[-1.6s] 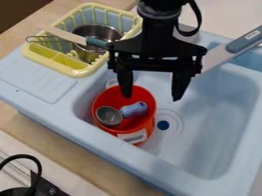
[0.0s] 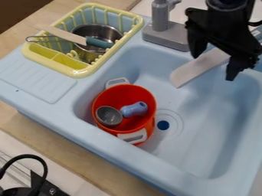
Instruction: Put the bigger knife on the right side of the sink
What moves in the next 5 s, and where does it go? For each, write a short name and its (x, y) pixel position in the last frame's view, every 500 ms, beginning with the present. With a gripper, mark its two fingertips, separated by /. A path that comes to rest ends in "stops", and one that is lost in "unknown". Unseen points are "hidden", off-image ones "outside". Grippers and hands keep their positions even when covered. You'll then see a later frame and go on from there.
large knife with gray-blue handle: (221, 54) (221, 54) (221, 54) (221, 54) (219, 52) (212, 57) (207, 78) (200, 102) (197, 108) (198, 113) (197, 116)
black robot gripper: (195, 57)/(230, 80) (210, 49)/(241, 71) (216, 41)/(244, 63) (220, 39)/(245, 59) (225, 42)/(243, 56) (218, 51)/(233, 60) (209, 70)/(226, 77) (199, 89)/(220, 96) (193, 95)/(215, 100) (192, 103)/(215, 107) (187, 108)/(226, 113)

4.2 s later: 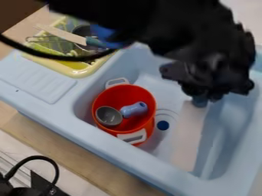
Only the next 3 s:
large knife with gray-blue handle: (196, 110) (199, 115) (194, 115) stops
black robot gripper: (192, 97)/(214, 101) (193, 107)/(215, 111) (181, 106)/(236, 114) (181, 108)/(235, 115) (169, 106)/(221, 111) (140, 95)/(188, 101) (111, 85)/(155, 91)

